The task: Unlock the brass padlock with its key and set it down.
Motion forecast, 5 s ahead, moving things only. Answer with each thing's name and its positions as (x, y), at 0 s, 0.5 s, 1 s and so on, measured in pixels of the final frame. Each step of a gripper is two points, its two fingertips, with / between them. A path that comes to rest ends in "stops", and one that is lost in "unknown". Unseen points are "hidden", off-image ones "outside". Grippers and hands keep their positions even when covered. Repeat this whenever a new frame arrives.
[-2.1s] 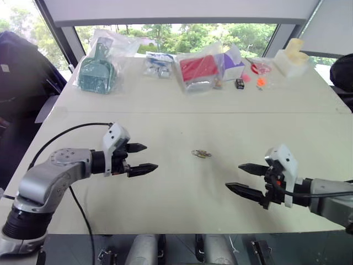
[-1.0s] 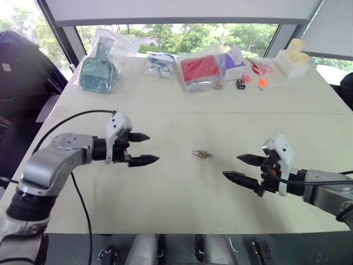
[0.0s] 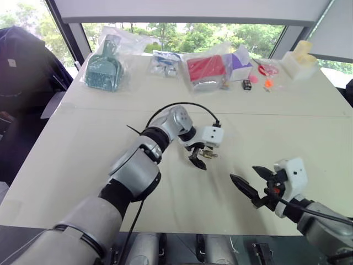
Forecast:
brass padlock: (206, 154) (206, 153) (198, 145) (201, 120) (204, 113) (203, 115) (203, 115) (201, 116) (201, 115) (201, 111) (201, 110)
small metal key: (215, 156) (215, 155) (207, 147) (211, 119) (214, 110) (213, 114) (212, 114) (210, 115) (211, 114) (210, 109) (211, 108)
left gripper: (212, 150)/(206, 170) (212, 150)/(210, 165) (204, 144)/(203, 151) (209, 116)/(208, 125) (211, 107)/(211, 117) (211, 109)/(211, 120) (211, 109)/(210, 120) (208, 110)/(208, 121) (208, 109)/(208, 120) (208, 105)/(208, 116) (209, 104)/(208, 114)
right gripper: (252, 167)/(230, 175) (255, 165)/(231, 173) (249, 154)/(227, 161) (231, 117)/(216, 118) (219, 112)/(212, 112) (214, 111)/(209, 113) (211, 111)/(208, 112) (209, 113)/(208, 114) (210, 112)/(209, 113) (209, 107)/(208, 109) (211, 106)/(210, 108)

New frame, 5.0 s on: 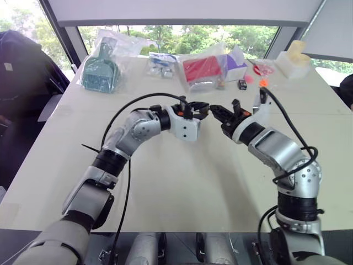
brass padlock: (201, 110) (205, 103) (207, 106) (207, 111) (210, 111) (213, 109) (211, 112) (208, 113) (206, 113) (203, 117) (201, 127)
small metal key: (211, 108) (216, 102) (218, 105) (218, 110) (220, 112) (223, 109) (221, 112) (218, 114) (216, 114) (212, 118) (211, 129)
left gripper: (209, 104)/(208, 114) (213, 97)/(213, 108) (215, 99)/(214, 111) (216, 103)/(214, 115) (206, 91)/(209, 122) (198, 87)/(209, 111) (201, 87)/(210, 112) (200, 91)/(208, 116) (203, 91)/(208, 117) (202, 86)/(208, 112) (190, 88)/(201, 111)
right gripper: (211, 106)/(210, 108) (224, 108)/(218, 108) (218, 108)/(213, 109) (210, 107)/(207, 109) (214, 108)/(212, 111) (216, 106)/(213, 107) (213, 109)/(211, 110) (211, 110)/(208, 111) (208, 110)/(206, 112) (205, 114)/(203, 116) (204, 124)/(202, 126)

